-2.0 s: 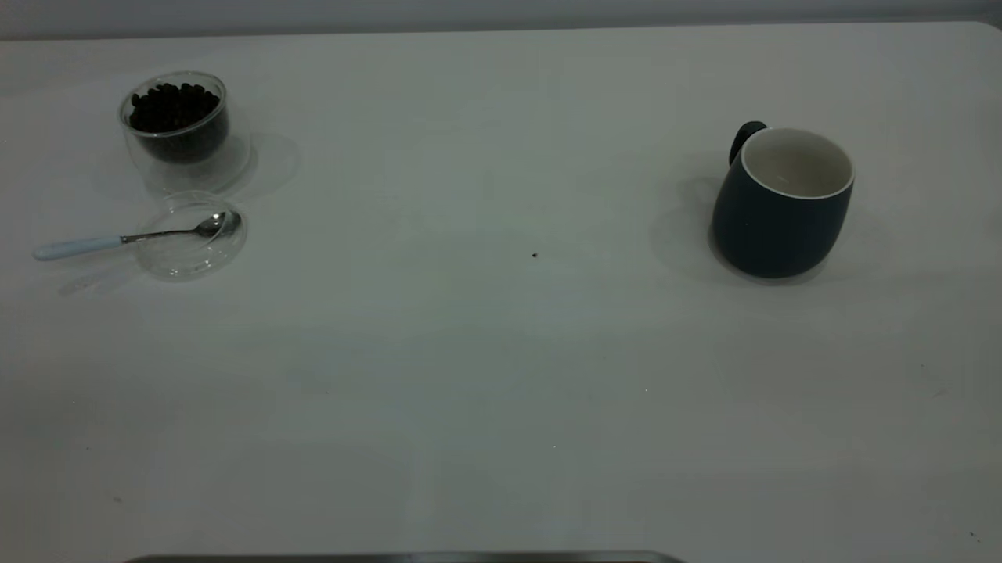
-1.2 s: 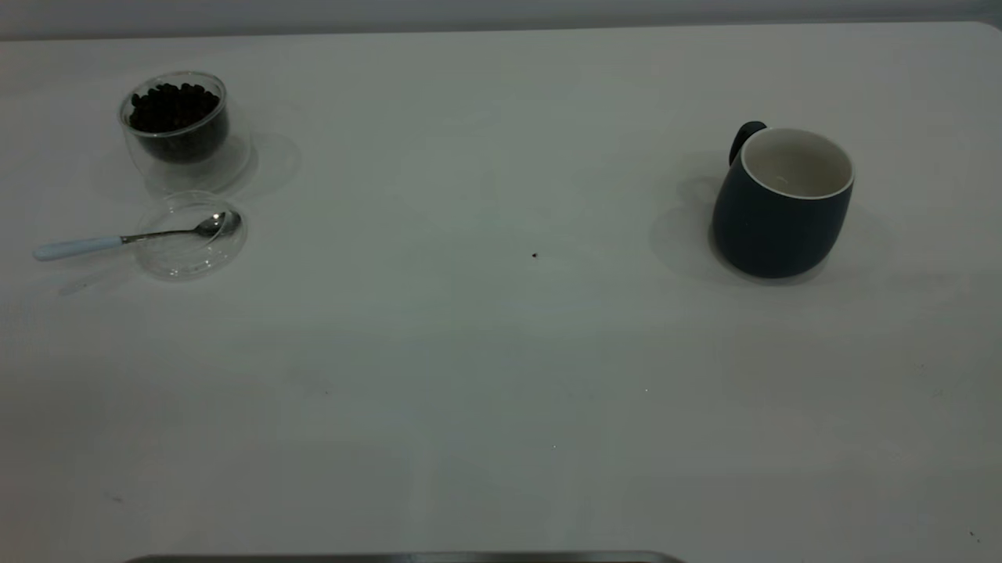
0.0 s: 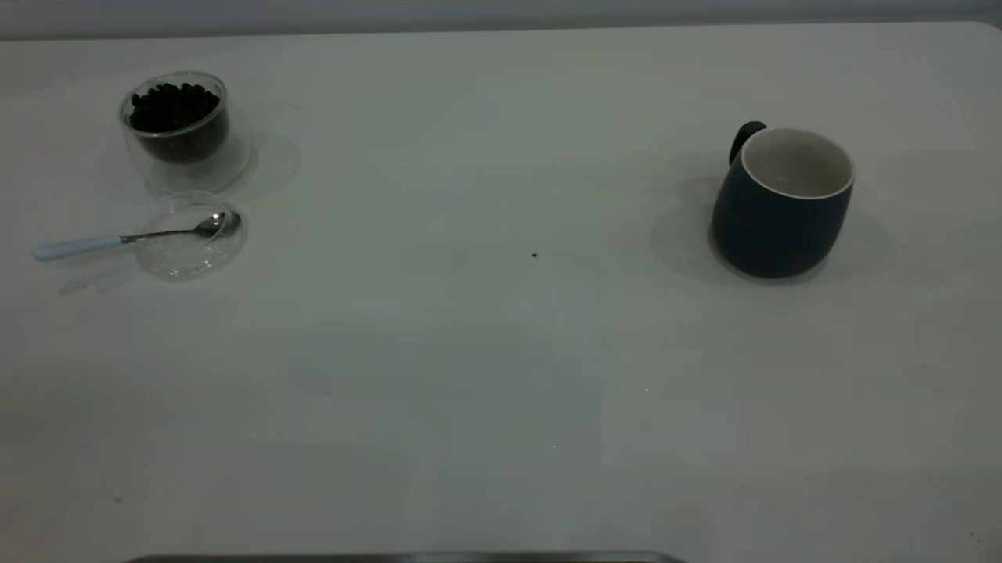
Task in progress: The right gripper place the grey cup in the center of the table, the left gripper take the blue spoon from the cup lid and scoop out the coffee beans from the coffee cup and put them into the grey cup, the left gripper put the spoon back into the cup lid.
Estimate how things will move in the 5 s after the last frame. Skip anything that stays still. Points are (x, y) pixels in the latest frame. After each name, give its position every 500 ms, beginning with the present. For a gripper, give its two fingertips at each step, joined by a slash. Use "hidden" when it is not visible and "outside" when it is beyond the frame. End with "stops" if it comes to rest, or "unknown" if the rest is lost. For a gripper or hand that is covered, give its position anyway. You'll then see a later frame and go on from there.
dark grey cup: (783, 200) (783, 200) (783, 200) (783, 200) (642, 185) (502, 185) stops
robot's right gripper: outside outside (995, 163)/(998, 121) (886, 199)/(881, 158) (719, 197)/(716, 156) (541, 162)/(549, 117) outside outside outside outside outside

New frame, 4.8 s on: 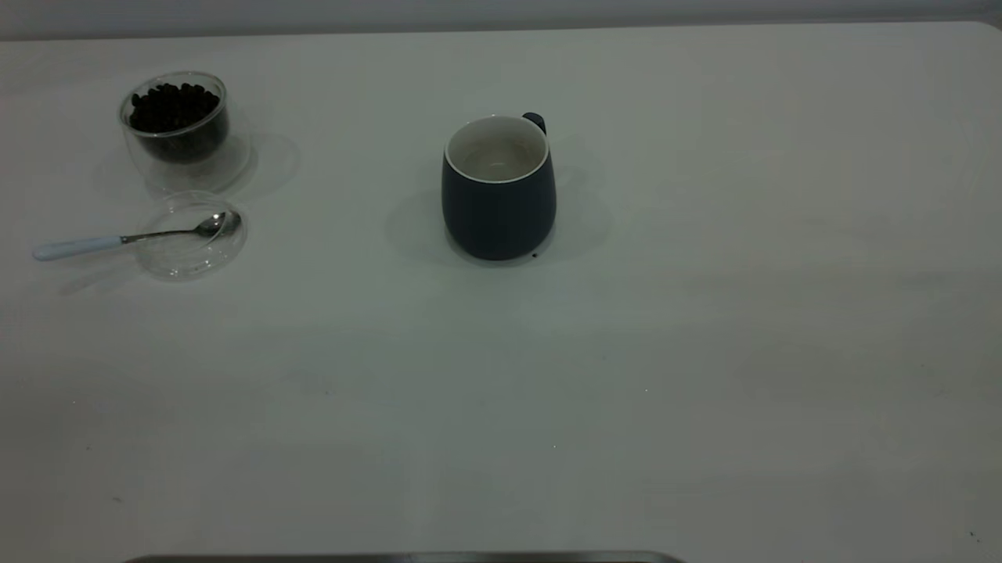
robot's left gripper: outside outside outside outside outside outside outside outside/(13, 216) (45, 295)/(55, 238) (104, 289)/(108, 233) (123, 274)/(126, 227)

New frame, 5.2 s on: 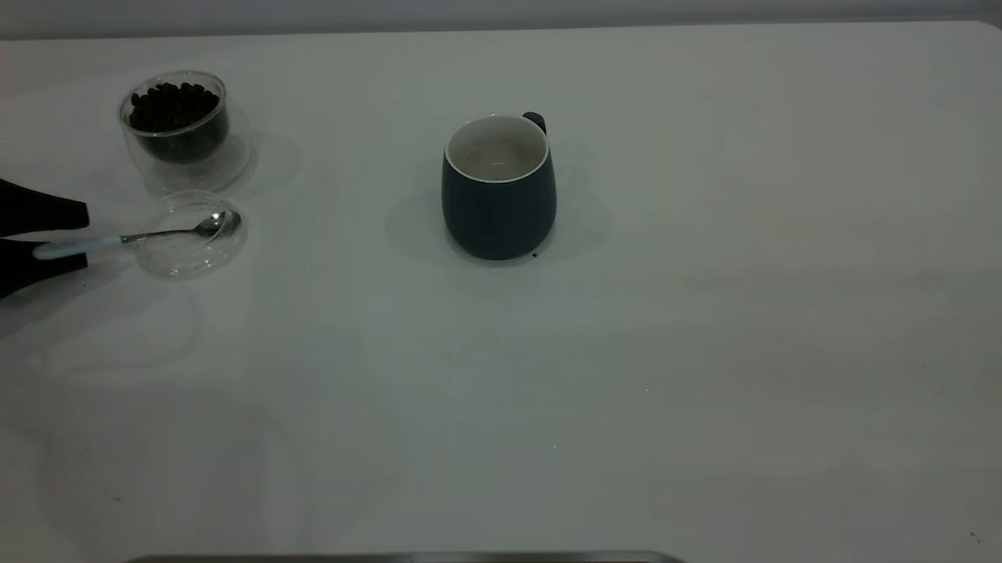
blue-handled spoon: (138, 236) (140, 232) (138, 231) (125, 202) (107, 153) (89, 104) (90, 86) (106, 92) (121, 100) (121, 105) (110, 102)
robot's left gripper: (123, 271)/(126, 230) (123, 260)/(125, 245) (124, 255)/(124, 244) (93, 231)/(94, 219) (5, 64)/(5, 49) outside (60, 63)/(65, 56) (86, 58)/(92, 54) (111, 106)/(116, 102) (113, 110)/(118, 101) (96, 111)/(101, 100)

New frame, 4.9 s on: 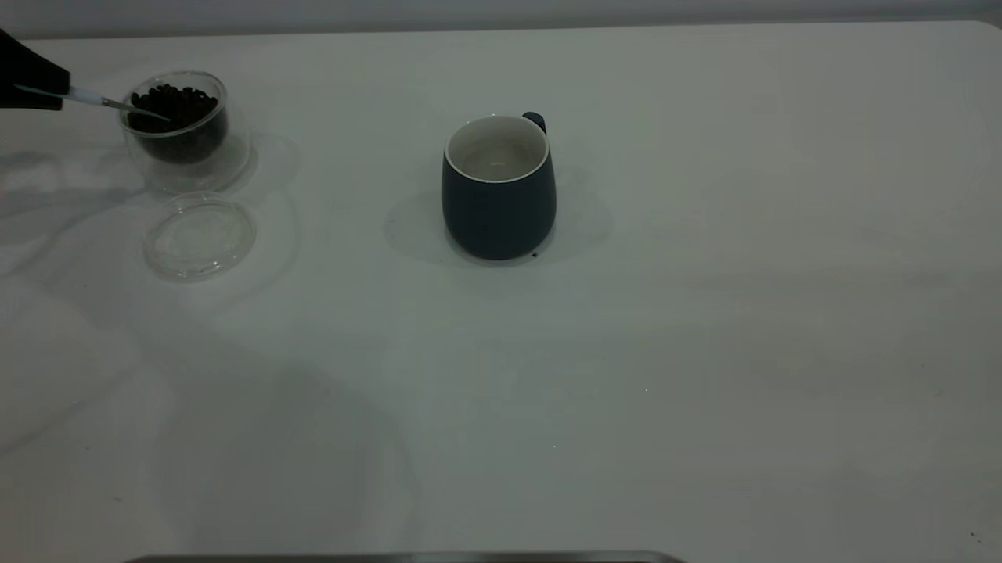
blue-handled spoon: (113, 103) (97, 95) (81, 88) (101, 75) (121, 63) (168, 60) (250, 67) (333, 74) (364, 81) (388, 87) (403, 83)
robot's left gripper: (103, 111)/(108, 100) (74, 106)/(77, 94) (60, 97)/(62, 85) (32, 72)/(32, 59) (48, 72)/(49, 59) (157, 65)/(158, 53) (234, 66)/(237, 54) (310, 73)/(313, 61) (361, 81)/(365, 69) (381, 83)/(384, 75) (378, 82)/(382, 79)

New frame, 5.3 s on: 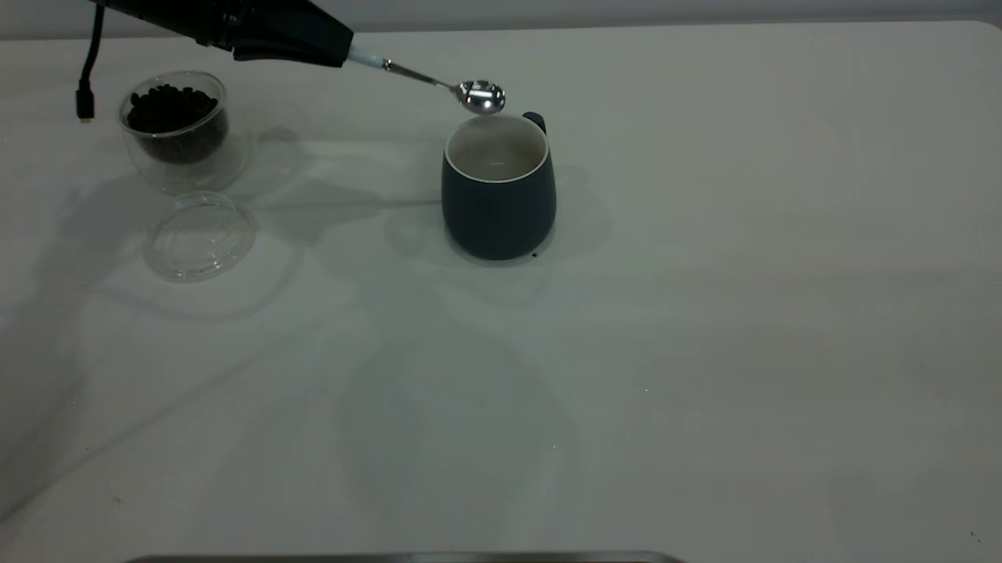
blue-handled spoon: (406, 74) (319, 43) (160, 59) (80, 148) (71, 184) (87, 207) (127, 216) (158, 214) (164, 223) stops
robot's left gripper: (383, 67)/(386, 62) (296, 47)/(298, 36) (124, 60)/(128, 48) (6, 152)/(8, 139) (47, 193)/(48, 181) (65, 222)/(66, 209) (103, 226)/(105, 215) (138, 223)/(141, 213) (135, 244)/(151, 211) (52, 233)/(89, 205) outside

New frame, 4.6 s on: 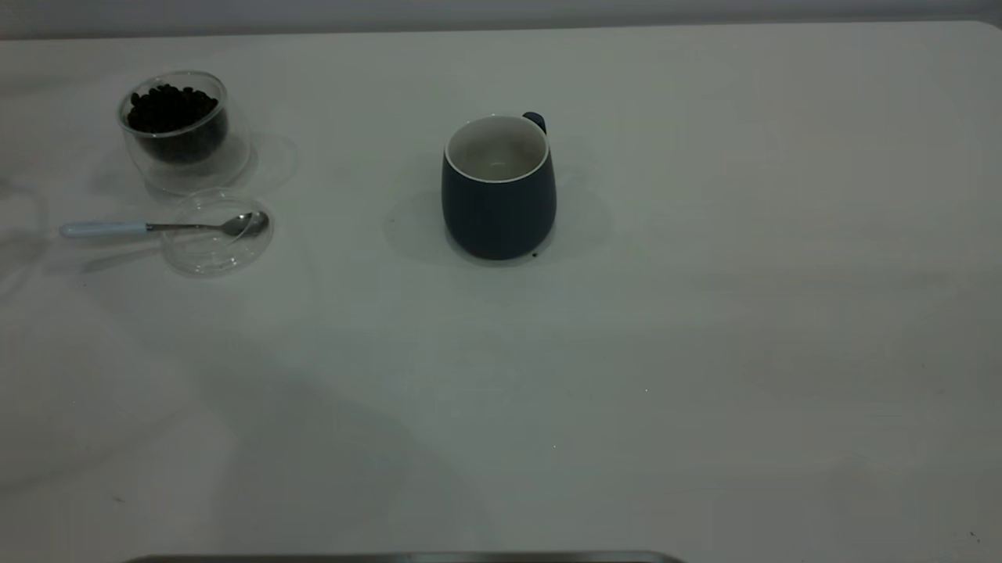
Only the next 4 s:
robot's left gripper: outside/(12, 130) outside outside outside outside outside outside stops

